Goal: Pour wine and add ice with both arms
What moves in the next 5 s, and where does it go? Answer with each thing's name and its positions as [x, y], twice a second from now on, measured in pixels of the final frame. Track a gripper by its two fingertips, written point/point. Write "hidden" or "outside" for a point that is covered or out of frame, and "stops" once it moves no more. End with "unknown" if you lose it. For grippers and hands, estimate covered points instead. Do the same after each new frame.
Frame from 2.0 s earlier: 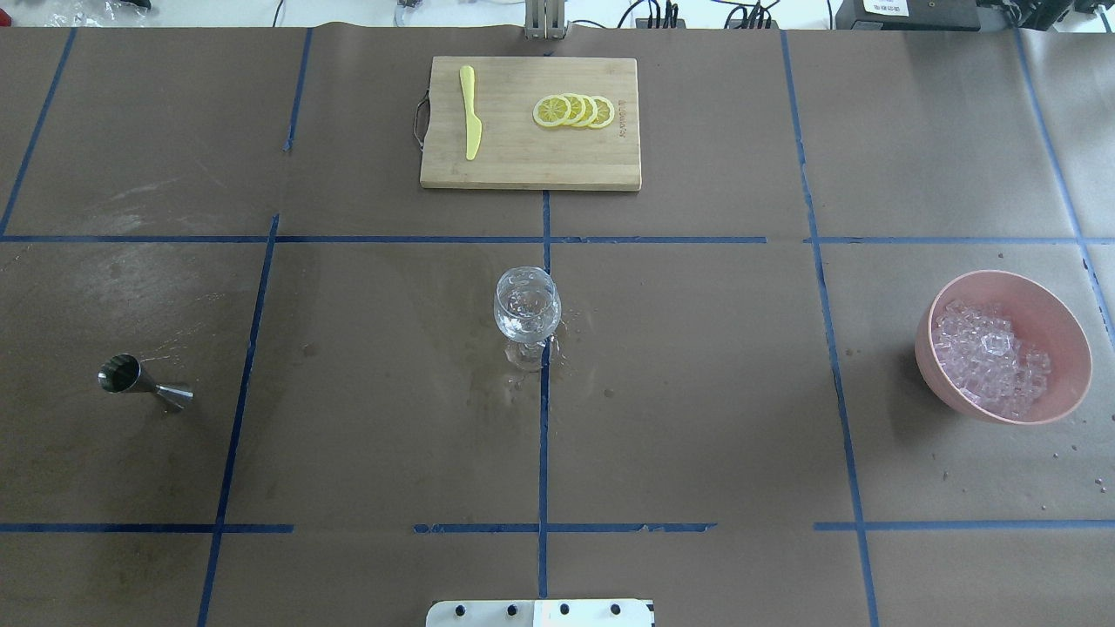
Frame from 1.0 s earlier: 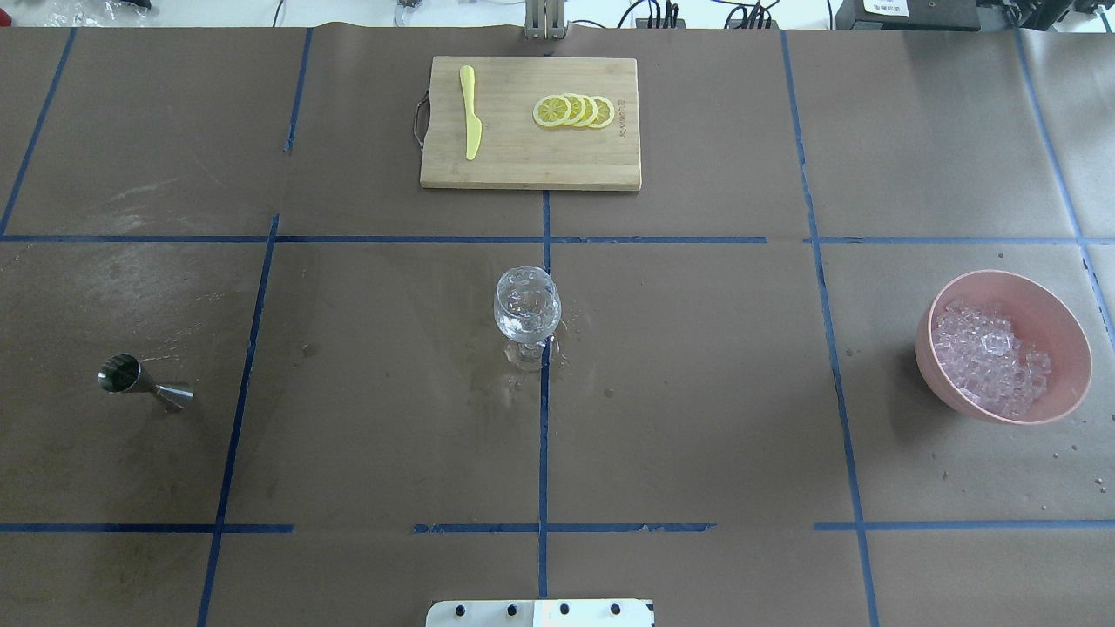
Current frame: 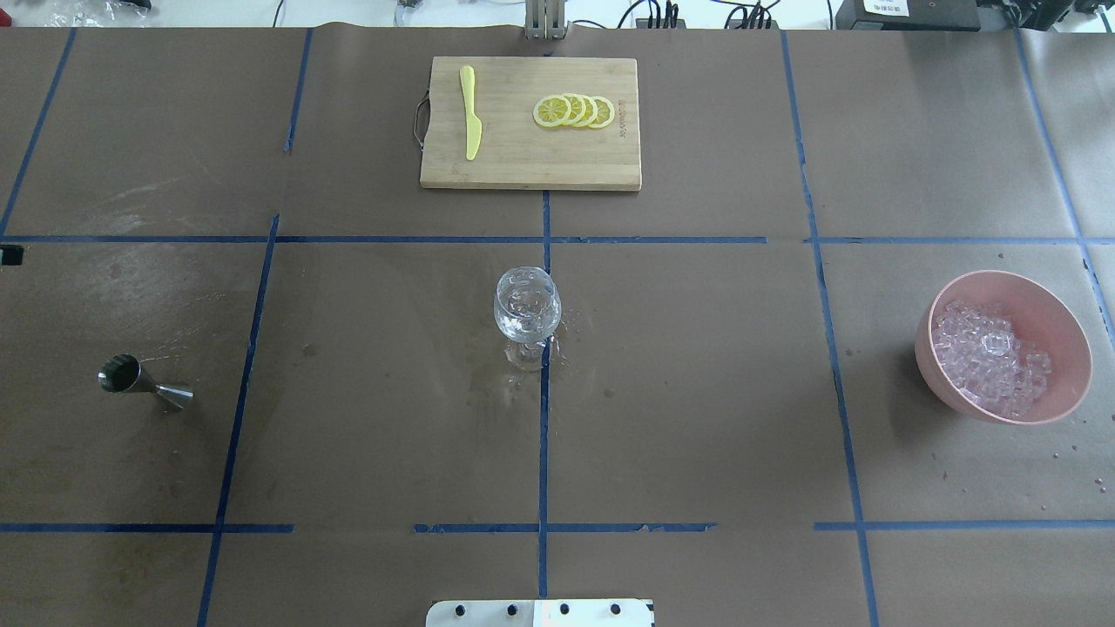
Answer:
robot's left gripper: outside/[21, 256] [35, 290]/[99, 299] [39, 326]/[110, 333] [52, 364]/[120, 375] [51, 416]/[111, 432] [77, 452]/[136, 465] [85, 439]/[149, 447] [102, 423]/[169, 427] [90, 398]/[159, 400] [96, 383]/[165, 385] [109, 379]/[176, 381]

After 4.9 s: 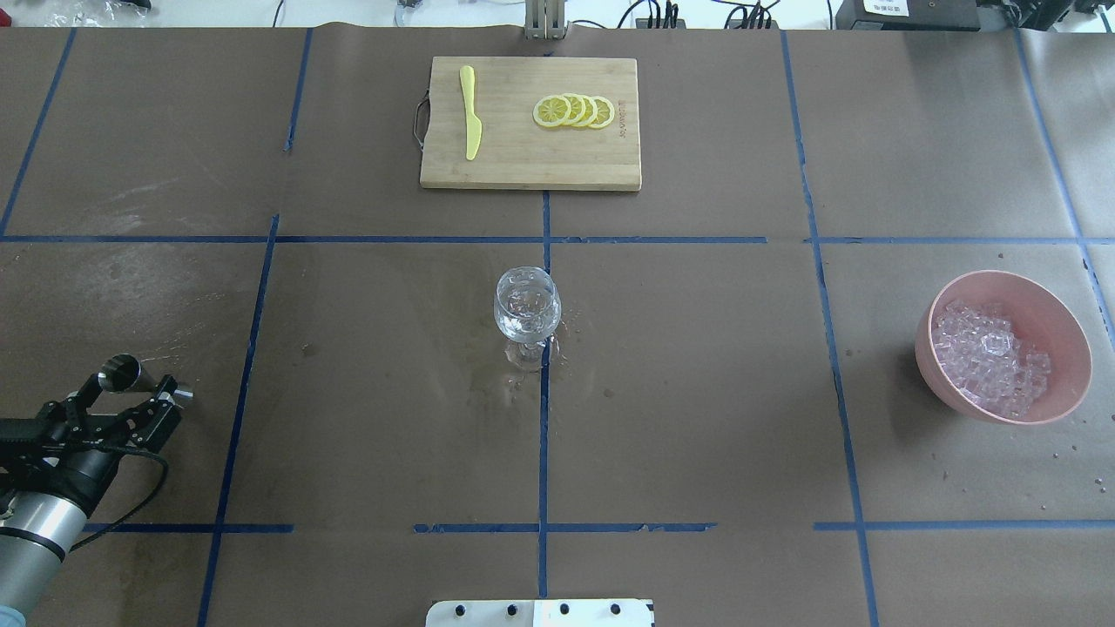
steel jigger: [143, 381] [143, 381] [142, 381] [138, 377] [139, 370] [257, 324] [369, 273] [429, 253] [463, 248] [473, 254] [476, 259]
robot's left gripper: [105, 379]/[173, 381] [128, 379]/[188, 381] [141, 375]/[181, 376] [151, 368]/[167, 368] [161, 355]/[177, 355] [277, 313]/[294, 316] [381, 261]/[400, 266] [433, 245]/[451, 254] [453, 243]/[468, 254] [460, 243]/[472, 256] [470, 242]/[479, 256]
robot's right gripper: outside outside outside outside outside [1113, 186]/outside [1109, 187]/outside stops

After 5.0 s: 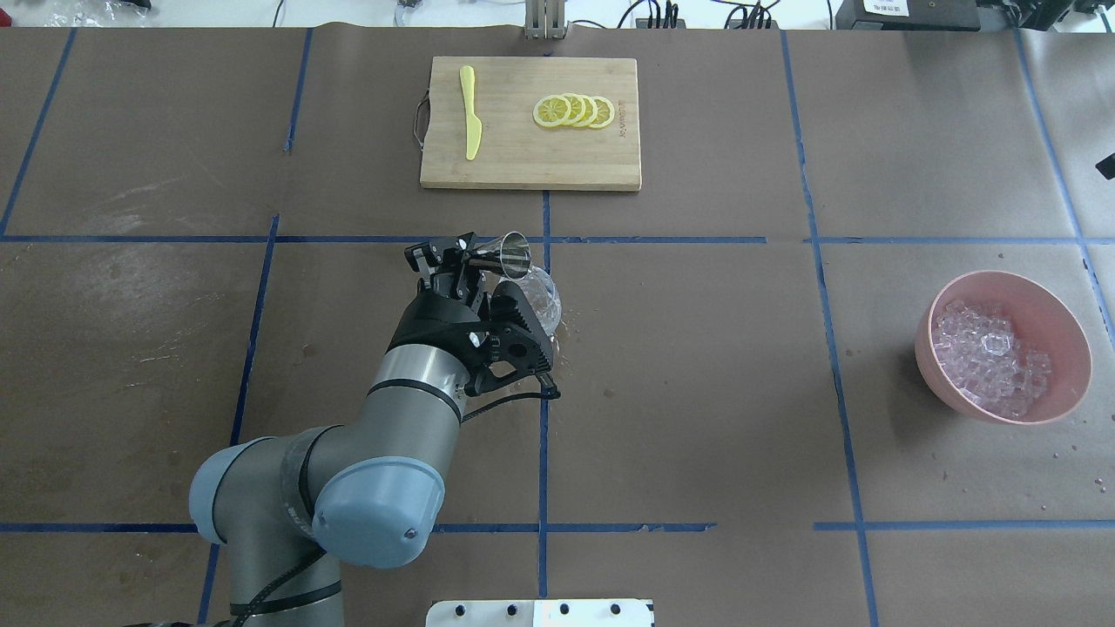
steel jigger: [476, 260] [468, 269] [460, 280] [460, 286] [460, 281] [464, 263] [446, 262] [398, 272] [341, 285] [293, 312] [212, 337]
robot's left gripper: [471, 242]/[478, 257] [462, 252]/[467, 268] [459, 265]/[460, 281] [465, 270]/[465, 286] [465, 265]/[466, 282] [457, 249]/[464, 265] [420, 264]/[434, 277] [393, 287]/[410, 294] [341, 296]/[359, 299] [293, 322]/[311, 323] [224, 340]/[241, 340]

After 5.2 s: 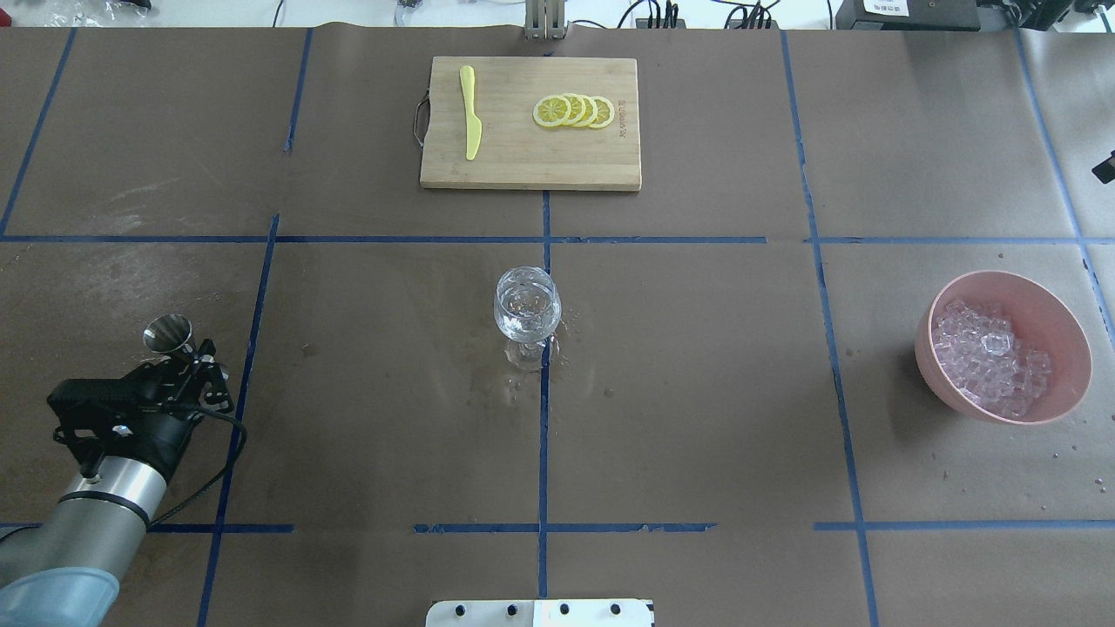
steel jigger: [183, 347] [115, 363] [106, 367] [104, 369] [115, 381] stops
robot's left gripper: [192, 345]/[209, 345] [126, 358]/[142, 358] [115, 358]/[131, 359] [118, 360]/[134, 361] [131, 375]/[146, 375] [132, 377]/[149, 378] [104, 386]/[169, 389] [109, 400]/[176, 408] [84, 425]/[151, 438] [32, 441]/[101, 459] outside/[35, 432]

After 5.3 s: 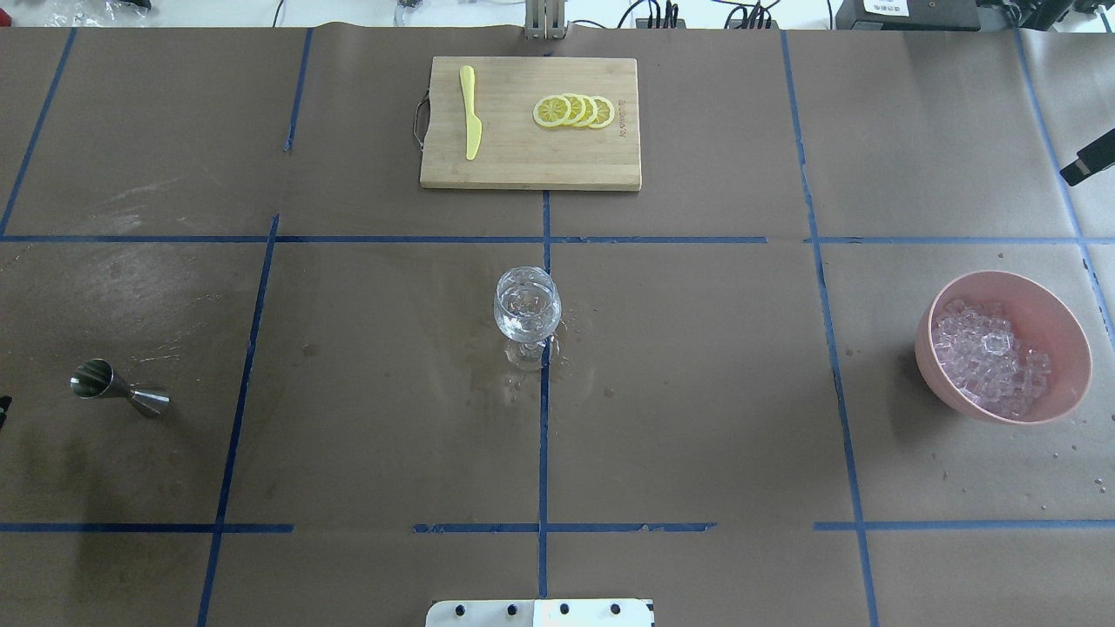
clear ice cube: [993, 343] [993, 343] [993, 343] [993, 343] [993, 343] [991, 344] [981, 330] [947, 275] [886, 237] [721, 249] [534, 273]
robot's left gripper: outside/[4, 404] outside outside outside outside outside outside outside outside outside outside
robot's right gripper: [1066, 191]/outside [1011, 240]/[1073, 224] [994, 304]/[1058, 294] [986, 352]/[1051, 349] [968, 356]/[1029, 355] [970, 353]/[1002, 353] [972, 346]/[990, 346] [937, 283]/[956, 283] [792, 229]/[812, 233] [614, 255]/[635, 262] [527, 278]/[549, 285]

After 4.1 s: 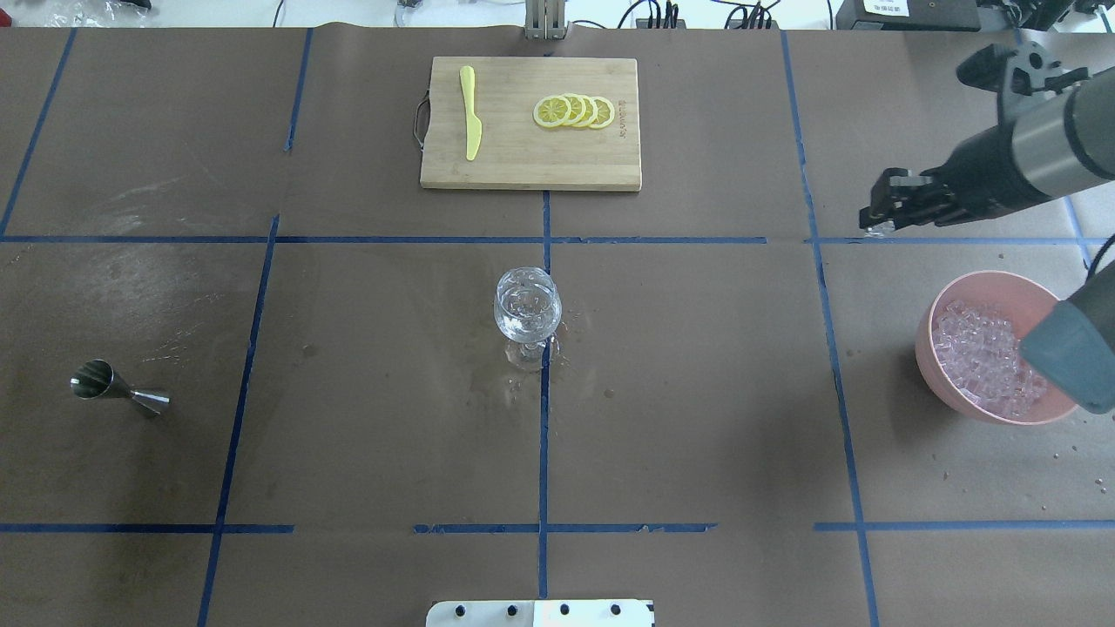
clear ice cube: [875, 230] [687, 254] [517, 276] [520, 294] [525, 308] stops
robot's right gripper: [755, 234]/[775, 238] [593, 259]/[614, 265] [518, 278]/[540, 285] [503, 276]/[541, 289] [563, 262]/[638, 285] [816, 206]/[887, 210] [1089, 164]/outside outside outside outside outside

